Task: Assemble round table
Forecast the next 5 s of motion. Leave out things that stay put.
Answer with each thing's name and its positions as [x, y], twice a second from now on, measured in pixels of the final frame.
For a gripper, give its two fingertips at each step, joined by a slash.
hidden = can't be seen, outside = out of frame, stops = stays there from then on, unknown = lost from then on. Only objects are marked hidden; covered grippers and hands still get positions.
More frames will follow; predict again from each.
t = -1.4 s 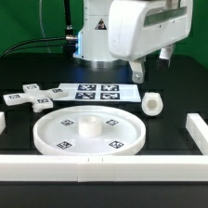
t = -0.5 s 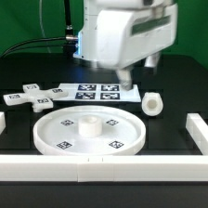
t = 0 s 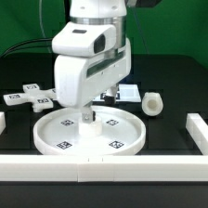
white round tabletop: [89, 132] [89, 132] [89, 132] [89, 132] [91, 133] [104, 134] [123, 135] [136, 136] [139, 136] stops
gripper: [92, 120]/[108, 106] [86, 123]/[103, 109] [79, 138]/[96, 122] [83, 136]/[94, 126] [84, 136]/[94, 126] [97, 139]/[106, 129] [115, 140]/[124, 129] [131, 140]/[140, 129] [134, 140]/[142, 129] [129, 139]/[143, 123] [127, 107]/[149, 96]

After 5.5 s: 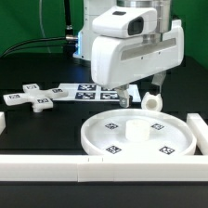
gripper: [128, 105]/[153, 96] [130, 99]/[164, 96] [135, 98]/[169, 99] [135, 96]/[168, 98] [136, 96]/[169, 98] [134, 97]/[167, 99] [136, 103]/[168, 105] [136, 107]/[167, 109] [143, 107]/[162, 109] [141, 86]/[161, 86] [142, 86]/[164, 86]

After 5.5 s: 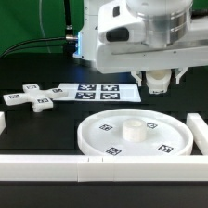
white cylindrical table leg: [158, 81] [155, 80] [153, 79] [148, 86] [144, 87] [135, 95] [138, 97] [136, 99] [137, 104] [138, 105] [139, 105]
gripper: [146, 83]/[170, 81] [144, 83]/[168, 81] [141, 76]/[166, 74] [137, 82]/[161, 80] [133, 82]/[158, 81] [122, 91]/[146, 91] [128, 92]/[152, 91] [125, 94]/[149, 92] [127, 101]/[150, 99] [127, 101]/[150, 100] [119, 88]/[157, 87]

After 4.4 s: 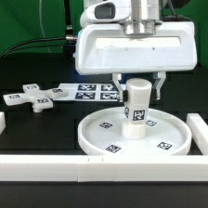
white round tabletop: [135, 134] [135, 134] [135, 134] [135, 133] [135, 133] [135, 133] [135, 133] [137, 132] [138, 134] [139, 136] [139, 136]
gripper: [127, 101]/[150, 100] [119, 93]/[156, 91] [115, 86]/[153, 84] [120, 87]/[158, 84] [131, 85]/[168, 79] [123, 93]/[159, 88] [128, 94]/[151, 90] [129, 94]/[152, 91] [129, 92]/[153, 93] [133, 92]/[153, 95] [135, 92]/[150, 96]

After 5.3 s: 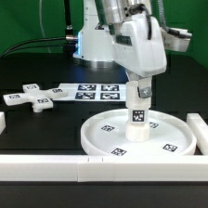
gripper: [137, 92]/[145, 97] [138, 90]/[149, 98] [132, 92]/[157, 97] [125, 97]/[161, 97] [123, 99]/[162, 95] [125, 99]/[161, 92] [129, 101]/[155, 92] [132, 103]/[147, 92] [139, 104]/[136, 93] [148, 104]/[135, 93] [150, 104]/[135, 94]

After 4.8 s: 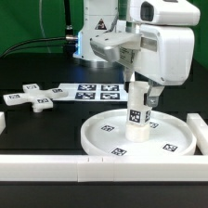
gripper: [149, 104]/[131, 93] [145, 104]/[134, 96] [142, 104]/[135, 96] [140, 104]/[147, 97] [133, 103]/[149, 97] [130, 102]/[154, 100] [129, 100]/[153, 101] [132, 99]/[151, 103] [137, 98]/[147, 105] [138, 96]/[150, 107] [136, 97]/[158, 107]

